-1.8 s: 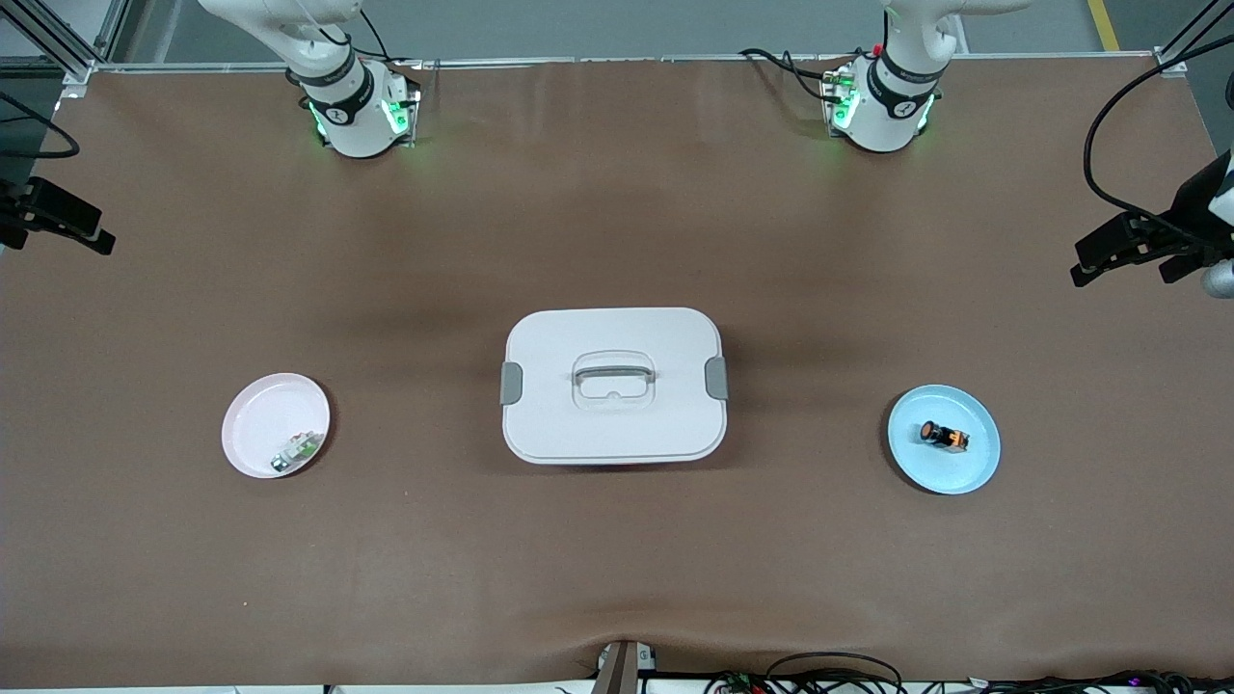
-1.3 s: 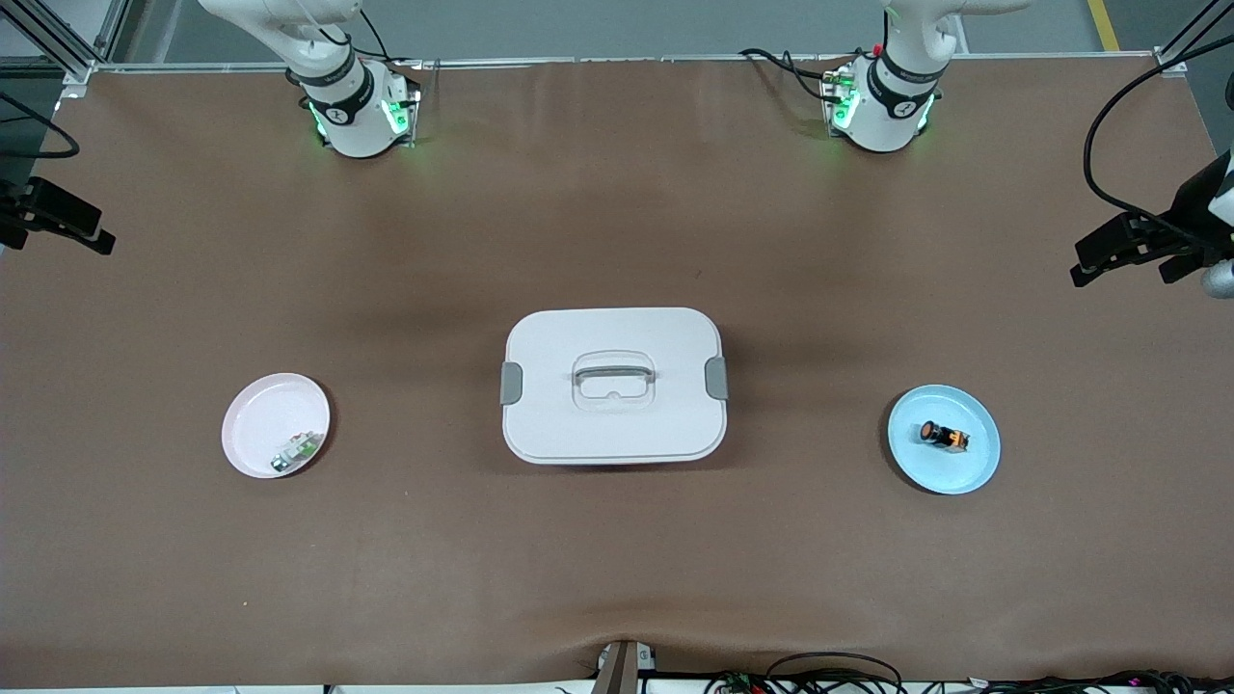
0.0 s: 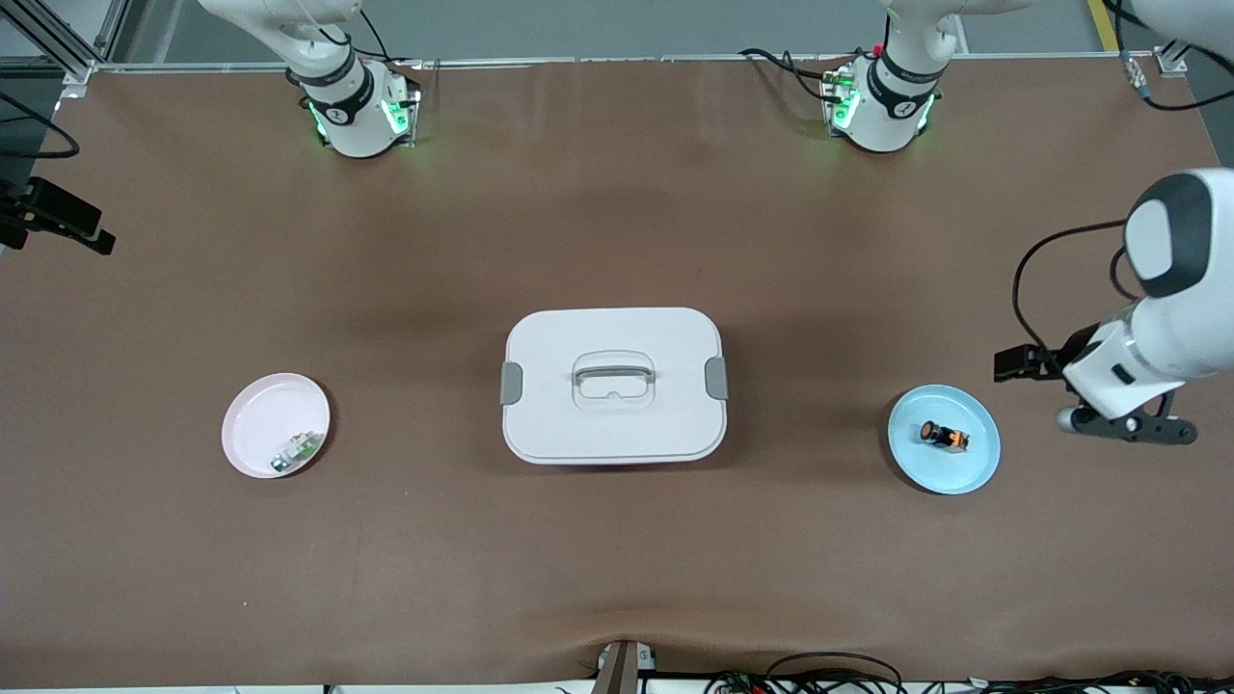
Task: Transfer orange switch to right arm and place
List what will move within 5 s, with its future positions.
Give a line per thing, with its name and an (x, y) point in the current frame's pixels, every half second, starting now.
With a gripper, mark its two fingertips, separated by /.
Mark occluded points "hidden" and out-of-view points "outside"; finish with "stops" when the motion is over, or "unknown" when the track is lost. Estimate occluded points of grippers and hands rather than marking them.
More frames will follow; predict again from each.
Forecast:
robot's left gripper: (1000, 376)/(1066, 384) (973, 410)/(1031, 419) (945, 420)/(996, 429) (939, 426)/(990, 439) (927, 434)/(977, 449) (926, 431)/(974, 444) (922, 430)/(969, 443) (919, 433)/(967, 446) (923, 437)/(959, 446) (922, 433)/(958, 438) (942, 420)/(978, 408)

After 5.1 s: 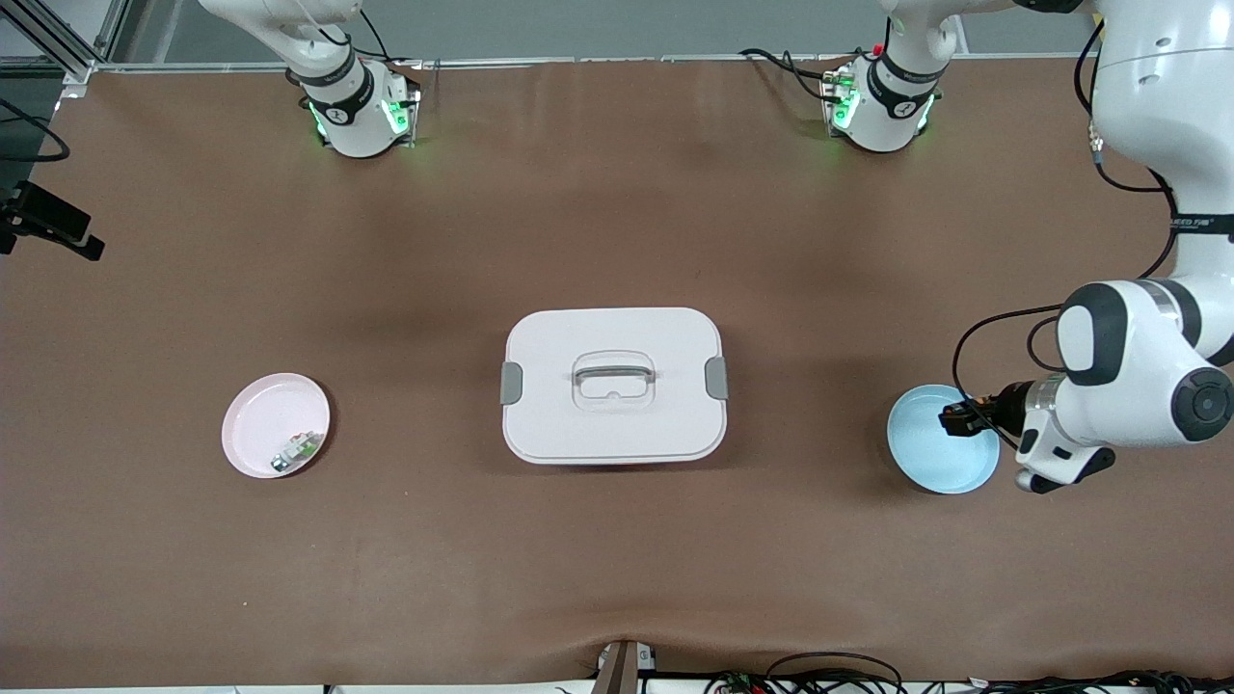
orange and black switch: (958, 416) (916, 386) (874, 355) (801, 321) (668, 279) (560, 257) (517, 262) (509, 267) stops
robot's left gripper: (945, 420)/(981, 405) (950, 423)/(973, 389) (898, 401)/(906, 356) (788, 365)/(797, 317) (656, 322)/(666, 276) (536, 287)/(541, 241) (517, 310)/(513, 263) (504, 304)/(504, 260) stops
robot's right gripper: (16, 247)/(98, 252) outside/(84, 253) outside/(73, 253) outside/(70, 251) (89, 230)/(129, 216) (190, 227)/(216, 204) (286, 238)/(321, 211) (363, 251)/(398, 226) (408, 278)/(445, 258) (442, 281)/(480, 261) (476, 295)/(515, 278)

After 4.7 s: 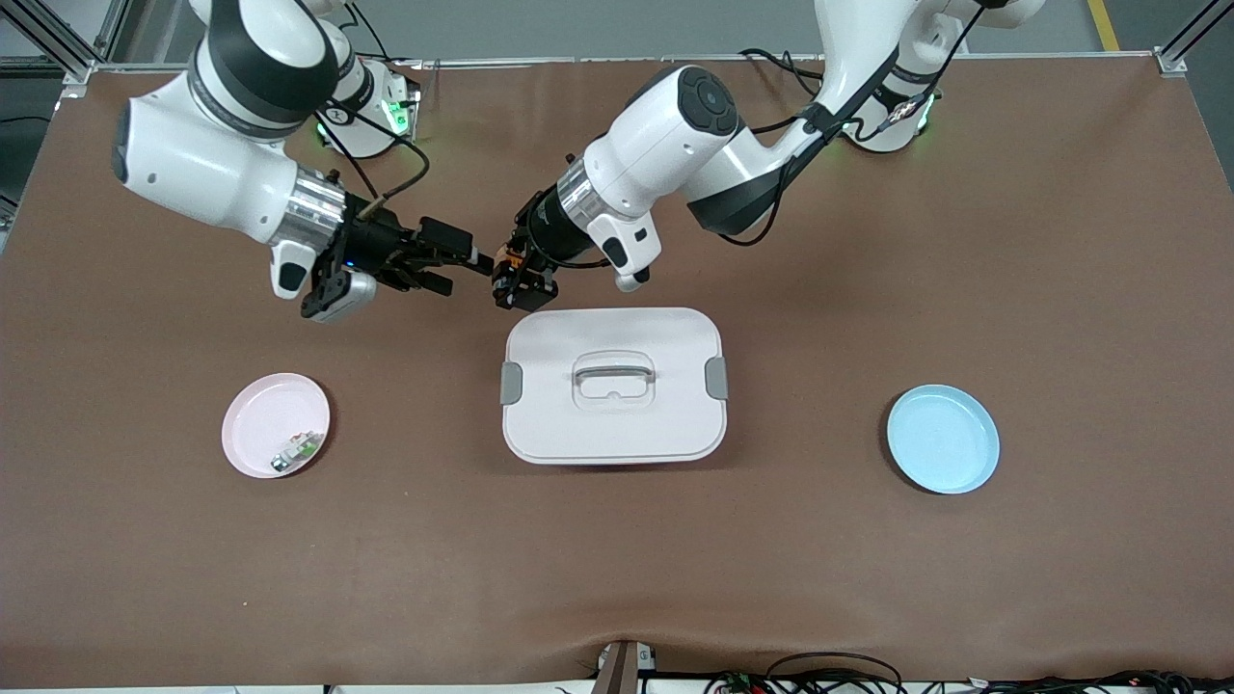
orange and black switch: (507, 266) (507, 266) (507, 266) (507, 266) (507, 266) (505, 270) (496, 283) (439, 305) (322, 337) (298, 374) (275, 412)
robot's left gripper: (501, 304)/(503, 260) (502, 304)/(503, 261) (502, 304)/(503, 261) (502, 305)/(504, 262) (502, 305)/(503, 262) (501, 305)/(503, 262) (503, 310)/(506, 253) (510, 318)/(510, 260) (573, 347)/(565, 284) (692, 359)/(680, 291) (790, 338)/(789, 270)
robot's right gripper: (453, 287)/(492, 268) (480, 297)/(520, 281) (486, 294)/(526, 278) (496, 290)/(535, 273) (515, 287)/(532, 280) (515, 287)/(532, 279) (510, 293)/(527, 286) (455, 297)/(474, 284) (326, 348)/(343, 326) (268, 398)/(282, 373) (262, 438)/(275, 415)

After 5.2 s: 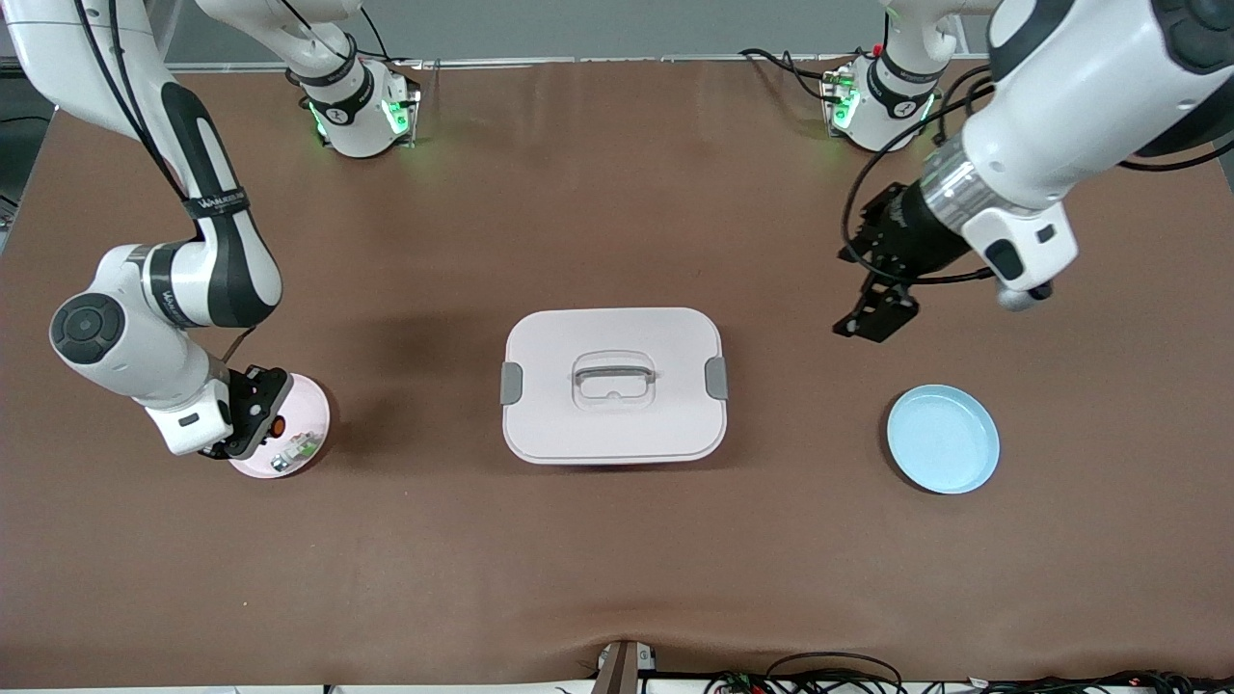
robot's left gripper: (838, 330)/(841, 262) (937, 304)/(953, 240) (1066, 277)/(1093, 221) (1152, 269)/(1194, 227) (1175, 311)/(1232, 277) (1113, 330)/(1188, 319) (1099, 308)/(1180, 307) (1057, 269)/(1135, 267) (1060, 263)/(1138, 261) (1073, 298)/(1152, 294) (1071, 273)/(1150, 269)
robot's right gripper: (259, 441)/(272, 419) (246, 428)/(259, 408) (263, 426)/(275, 406) (276, 424)/(287, 405) (265, 429)/(284, 397) (248, 428)/(273, 382) (204, 418)/(234, 369) (145, 395)/(193, 351) (95, 376)/(158, 345) (81, 330)/(152, 317) (13, 299)/(94, 299)

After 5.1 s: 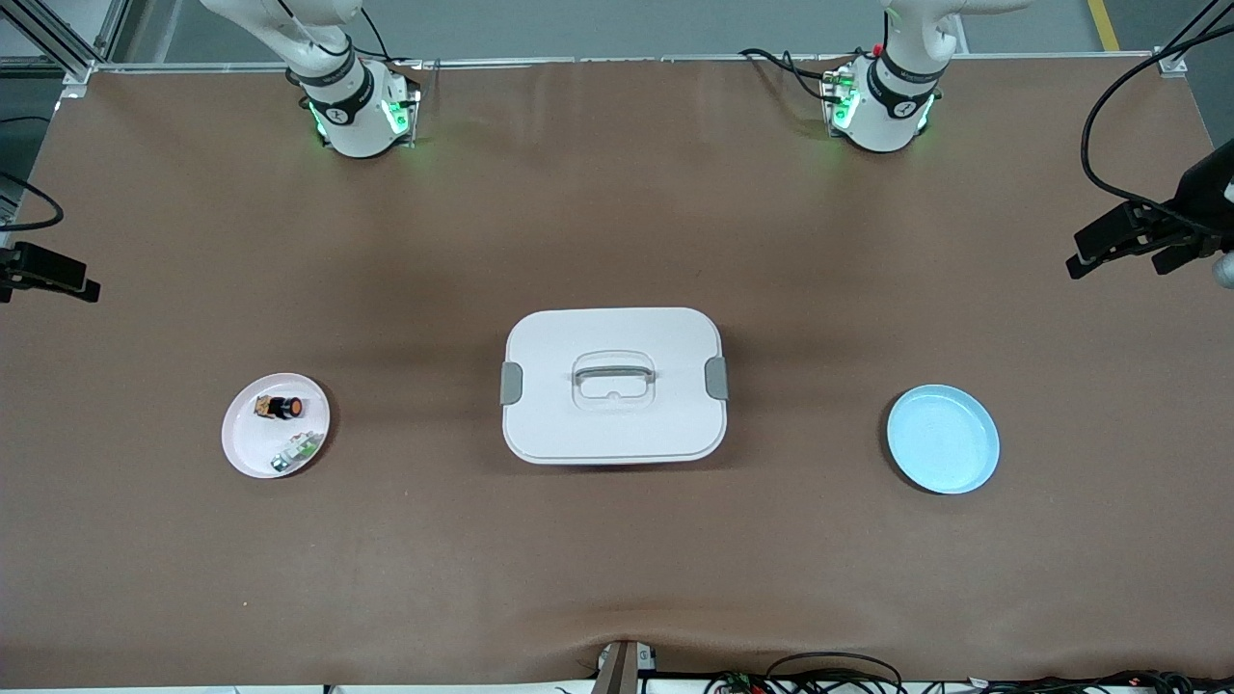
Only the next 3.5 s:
robot's right gripper: (14, 294)/(95, 294) (14, 282)/(94, 280) (2, 265)/(83, 265) (3, 255)/(83, 259) (3, 254)/(84, 258) (18, 246)/(97, 250) (16, 234)/(100, 236) (11, 226)/(93, 228)

